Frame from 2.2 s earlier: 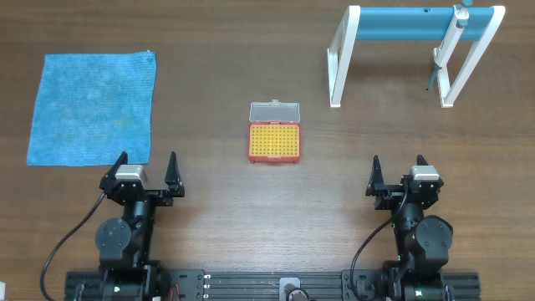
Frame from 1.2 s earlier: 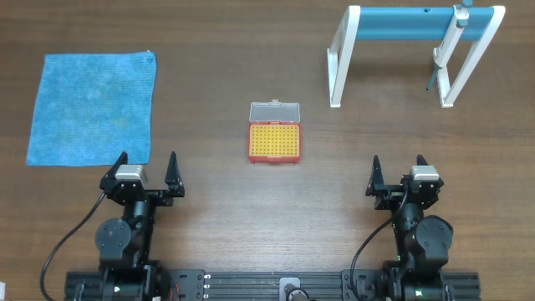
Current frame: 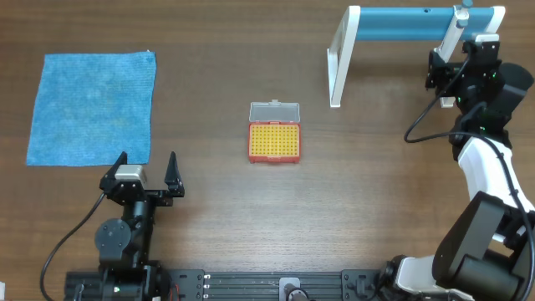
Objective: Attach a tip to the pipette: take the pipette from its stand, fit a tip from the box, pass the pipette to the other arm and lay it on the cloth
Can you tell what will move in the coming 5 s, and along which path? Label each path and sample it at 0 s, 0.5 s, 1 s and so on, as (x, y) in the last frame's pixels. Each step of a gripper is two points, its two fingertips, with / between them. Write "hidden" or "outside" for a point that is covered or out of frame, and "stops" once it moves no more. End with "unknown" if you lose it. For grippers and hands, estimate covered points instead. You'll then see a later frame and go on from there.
white and blue pipette: (451, 41) (451, 41) (456, 40) (471, 29) (336, 70) (280, 96) (265, 108) (266, 109) (266, 109) (268, 104) (271, 89)
yellow pipette tip: (273, 138) (273, 138) (273, 138) (273, 138) (273, 138) (273, 138) (273, 138) (273, 138) (273, 138) (273, 134) (273, 123)
right gripper: (432, 51)/(468, 47) (432, 45)/(466, 42) (442, 45)/(461, 45) (455, 28)/(476, 33) (317, 75)/(328, 65) (265, 107)/(272, 95) (253, 121)/(259, 111) (253, 122)/(259, 112) (254, 122)/(260, 112) (255, 117)/(260, 106) (255, 103)/(261, 90)

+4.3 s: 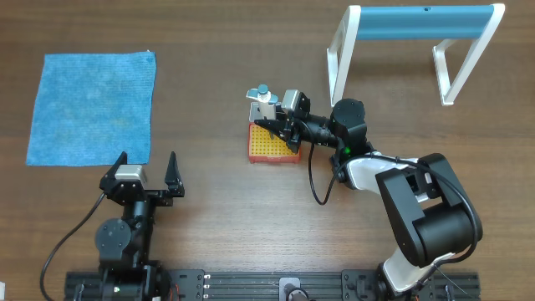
white and blue pipette: (267, 110) (270, 95) (272, 81) (273, 74) (272, 80) (265, 87) (256, 97) (249, 102) (231, 114) (175, 157) (107, 103)
yellow pipette tip: (273, 138) (273, 127) (273, 117) (272, 118) (268, 138) (262, 155) (255, 170) (249, 179) (232, 192) (179, 230) (105, 175)
left gripper: (125, 151)/(173, 151) (125, 151)/(173, 151) (125, 151)/(173, 151) (138, 125)/(181, 133) (171, 59)/(202, 86) (204, 44)/(225, 76) (237, 63)/(251, 90) (258, 82)/(263, 93) (239, 88)/(244, 97) (178, 128)/(185, 135) (106, 84)/(116, 86)
right gripper: (254, 122)/(260, 112) (255, 108)/(261, 96) (256, 94)/(262, 81) (256, 90)/(261, 76) (253, 101)/(257, 87) (247, 112)/(251, 98) (239, 124)/(243, 108) (239, 131)/(242, 112) (261, 128)/(266, 101) (315, 113)/(354, 106) (402, 165)/(466, 163)

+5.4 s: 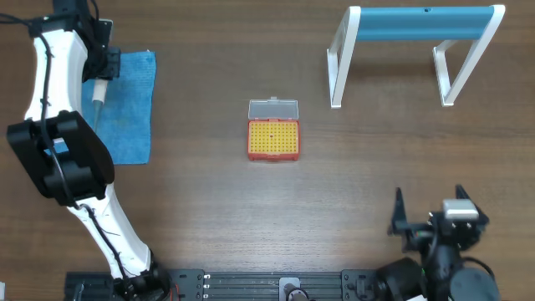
white and blue pipette: (101, 84) (115, 86) (121, 92) (127, 94) stops
yellow pipette tip: (94, 138) (110, 139) (118, 147) (124, 149) stops
left gripper: (97, 74)/(110, 75) (111, 74)/(124, 76) (115, 79)/(128, 79) (74, 31)/(111, 32) (30, 18)/(76, 17) (0, 109)/(83, 105) (112, 132)/(167, 139) (124, 143)/(174, 146) (132, 152)/(180, 154) stops
right gripper: (398, 187)/(458, 185) (350, 156)/(399, 150) (348, 158)/(395, 150) (348, 158)/(395, 150) (348, 158)/(395, 150) (348, 158)/(395, 150) (348, 158)/(395, 150) (348, 158)/(395, 150) (348, 158)/(395, 150) (359, 156)/(407, 151) (372, 152)/(420, 152)

